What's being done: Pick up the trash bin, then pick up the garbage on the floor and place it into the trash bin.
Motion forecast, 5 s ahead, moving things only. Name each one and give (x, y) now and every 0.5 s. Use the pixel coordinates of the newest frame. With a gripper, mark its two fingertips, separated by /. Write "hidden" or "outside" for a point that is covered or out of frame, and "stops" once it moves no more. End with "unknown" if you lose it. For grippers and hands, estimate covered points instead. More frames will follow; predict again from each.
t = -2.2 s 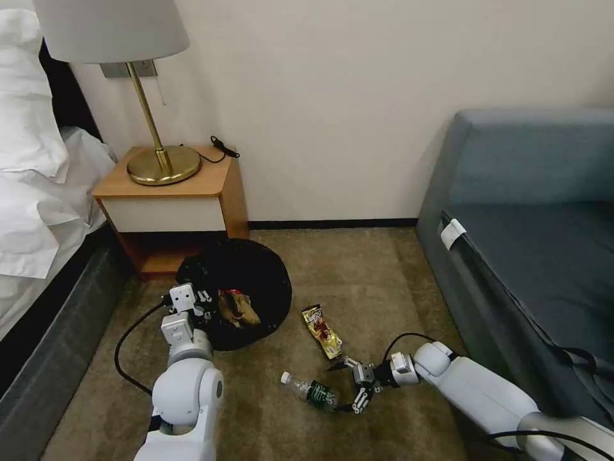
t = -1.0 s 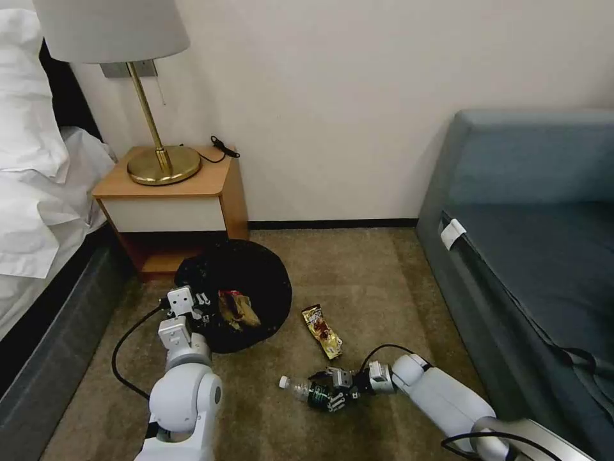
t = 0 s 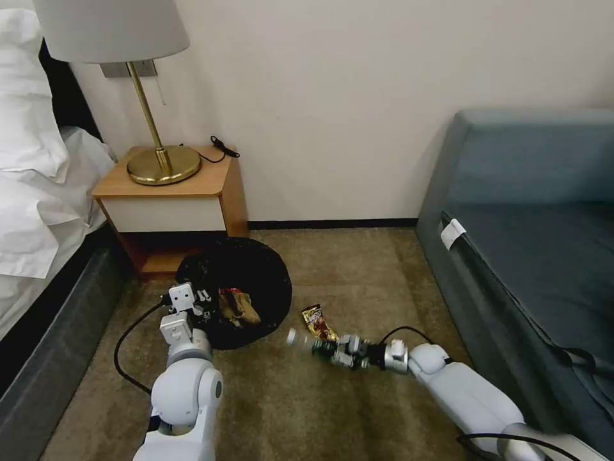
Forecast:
plastic bottle with green label: (317, 347) (286, 294) (256, 242) (247, 261) (242, 294) (230, 306) (229, 308) (228, 309) (227, 311) stops
robot's right gripper: (322, 339)/(320, 344) (318, 249)/(314, 252) (260, 230)/(255, 233) (259, 252)/(247, 262) (280, 235)/(251, 257) (336, 252)/(306, 263) (329, 306)/(303, 318) (335, 321)/(309, 334) (339, 328)/(315, 341) (341, 334)/(318, 347) (336, 337)/(321, 346)

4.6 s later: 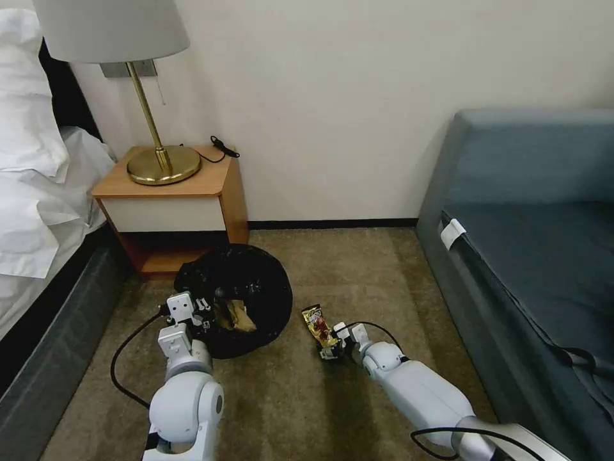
white trash bin with black liner: (234, 302) (234, 302) (234, 302) (234, 302) (234, 299) (236, 296) (239, 293) stops
gold snack wrapper: (322, 331) (322, 328) (320, 321) (320, 292) (293, 220) (252, 208) (240, 228) (233, 254) (238, 287) (247, 295) (250, 297)
robot's left gripper: (192, 291)/(195, 291) (192, 291)/(194, 290) (192, 291)/(194, 291) (193, 290)/(195, 289) (193, 289)/(195, 289) (196, 287)/(198, 287) (201, 283)/(203, 282) stops
robot's right gripper: (341, 334)/(318, 348) (334, 337)/(323, 344) (329, 338)/(329, 338) (330, 316)/(330, 316) (299, 240)/(299, 240) (257, 228)/(257, 228) (245, 265)/(245, 265) (252, 268)/(237, 277) (267, 256)/(233, 275) (307, 212)/(270, 224) (397, 208)/(359, 210)

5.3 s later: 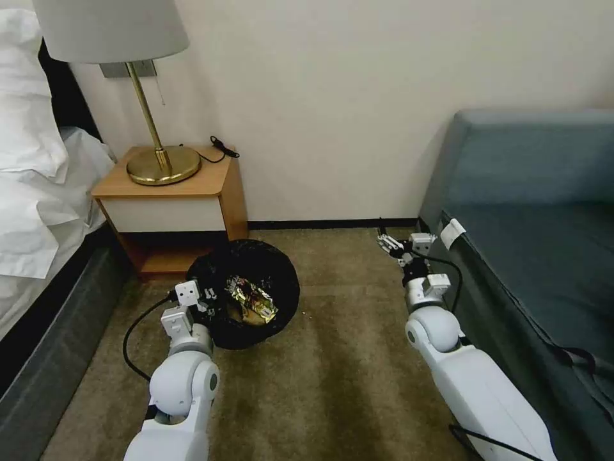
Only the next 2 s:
white trash bin with black liner: (244, 295) (236, 302) (220, 301) (215, 307) (211, 310)
gold snack wrapper: (251, 299) (244, 302) (227, 299) (217, 301) (216, 303)
robot's left gripper: (204, 283)/(206, 282) (197, 293)/(198, 292) (179, 295)/(183, 292) (166, 294)/(190, 279) (150, 280)/(192, 263)
robot's right gripper: (419, 219)/(381, 220) (437, 234)/(398, 233) (442, 238)/(400, 241) (443, 231)/(401, 234) (443, 229)/(400, 231)

